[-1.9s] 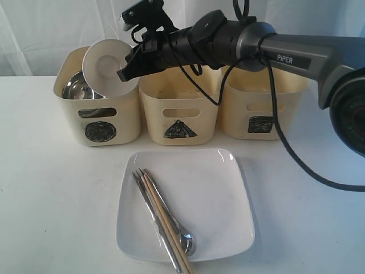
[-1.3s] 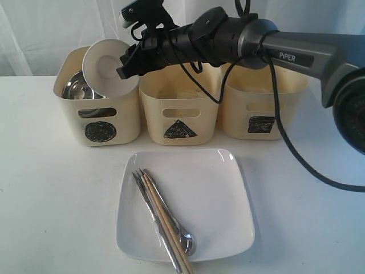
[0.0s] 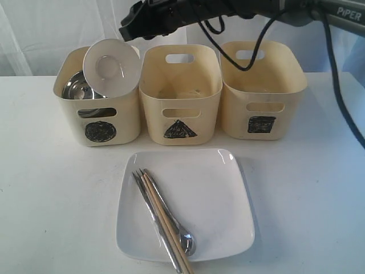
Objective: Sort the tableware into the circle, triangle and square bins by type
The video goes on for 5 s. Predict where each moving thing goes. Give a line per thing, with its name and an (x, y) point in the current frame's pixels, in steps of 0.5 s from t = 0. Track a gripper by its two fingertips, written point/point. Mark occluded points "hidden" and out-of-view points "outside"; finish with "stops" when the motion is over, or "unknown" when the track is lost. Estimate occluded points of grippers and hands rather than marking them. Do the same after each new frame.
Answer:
black robot gripper: (122, 35)/(124, 24) (167, 74)/(160, 59) (194, 159)/(183, 135) (199, 208)/(192, 176) (174, 225)/(169, 196) (160, 229)/(158, 207) (159, 221)/(156, 202) (161, 222)/(157, 203) (167, 226)/(161, 207) (174, 230)/(166, 212) (177, 232)/(167, 215)

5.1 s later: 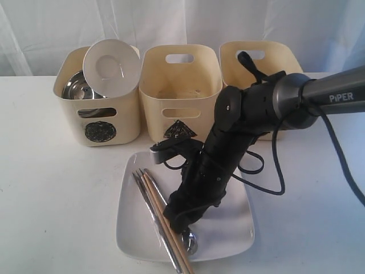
metal spoon: (171, 214) (175, 211) (176, 210) (176, 210) (181, 210) (183, 207) (186, 190) (181, 161) (187, 117) (194, 73) (183, 52)
black robot gripper: (177, 231)/(167, 215) (182, 223)/(168, 212) (181, 225)/(166, 213) (177, 230)/(162, 215) (190, 225)/(165, 217) (192, 220)/(165, 214) (195, 202)/(168, 203) (193, 173)/(166, 176) (198, 135)/(172, 138) (203, 96)/(179, 98) (190, 81)/(167, 83)

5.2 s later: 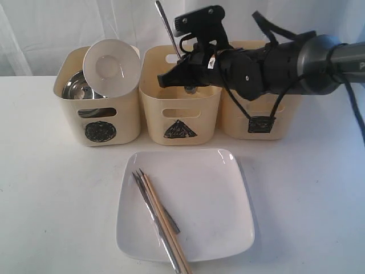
metal spoon: (176, 49) (182, 106) stops
wooden chopstick: (168, 225) (168, 225) (168, 225) (168, 225) (168, 225) (168, 225) (166, 225) (162, 225) (161, 227) (162, 230) (166, 230)
wooden chopstick: (164, 227) (164, 227) (164, 227) (164, 227) (164, 227) (164, 227) (162, 227) (158, 227) (156, 229) (157, 233) (161, 233)
metal table knife: (158, 224) (158, 224) (158, 224) (158, 224) (158, 224) (158, 224) (155, 225) (151, 227) (147, 229) (148, 232) (150, 233)
metal fork: (156, 201) (156, 201) (156, 201) (156, 201) (156, 201) (156, 201) (156, 201) (155, 201) (150, 206) (147, 214) (149, 216)
black robot gripper: (182, 80)/(160, 82) (176, 62)/(159, 80) (181, 119)/(166, 116) (183, 172)/(170, 150) (174, 203)/(163, 177) (165, 234)/(156, 204) (162, 234)/(151, 210) (160, 236)/(146, 218) (161, 237)/(143, 221) (164, 237)/(144, 222) (168, 239)/(149, 225)

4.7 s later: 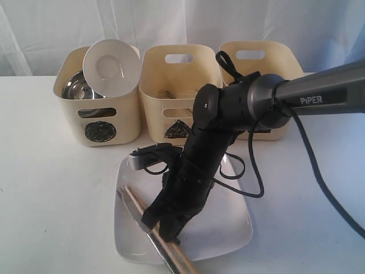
wooden chopstick: (163, 231) (168, 229) (177, 228) (175, 209) (174, 160) (179, 109) (180, 45) (177, 41) (184, 81) (187, 90) (187, 90)
wooden chopstick: (159, 233) (163, 232) (171, 232) (177, 231) stops
metal table knife: (149, 233) (151, 232) (151, 233) (155, 233) (160, 231) stops
black robot gripper: (166, 239)/(145, 224) (170, 239)/(152, 226) (176, 232)/(155, 222) (176, 214)/(152, 210) (179, 167)/(155, 171) (183, 123)/(159, 130) (177, 60)/(154, 64) (181, 70)/(160, 73) (184, 59)/(171, 73) (223, 92)/(200, 89) (200, 159)/(192, 136)

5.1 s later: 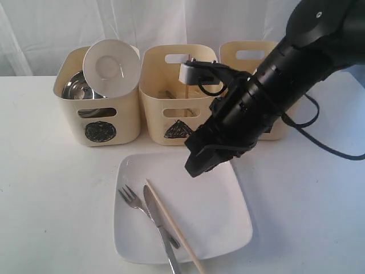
wooden chopstick: (176, 228) (176, 228) (176, 228) (175, 219) (162, 167) (162, 79) (192, 16) (188, 45) (184, 72) (179, 100) hidden
metal table knife: (161, 230) (161, 230) (159, 231) (168, 234) (172, 236) stops
metal fork: (149, 216) (149, 216) (149, 216) (149, 223) stops
black robot gripper: (192, 173)/(189, 146) (169, 233)/(158, 211) (175, 244)/(156, 232) (174, 228)/(154, 225) (165, 178)/(142, 182) (166, 95)/(143, 101) (182, 34)/(159, 35) (183, 68)/(161, 71) (187, 101)/(168, 95) (190, 133)/(175, 119) (174, 192)/(169, 166)

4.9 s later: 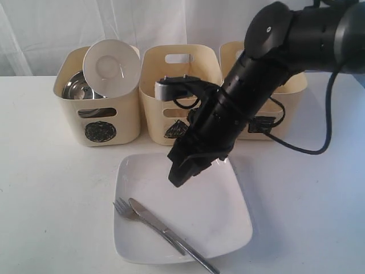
metal table knife: (172, 236) (172, 236) (172, 236) (172, 236) (175, 230) (176, 224) (172, 172) (168, 120) (173, 48) (175, 39) (177, 94)
black robot gripper: (175, 183)/(171, 157) (170, 227)/(161, 204) (176, 247)/(164, 225) (179, 259)/(161, 241) (187, 249)/(165, 241) (187, 241)/(162, 236) (185, 193)/(160, 193) (182, 145)/(158, 150) (178, 76)/(154, 81) (179, 66)/(157, 70) (178, 67)/(164, 82)

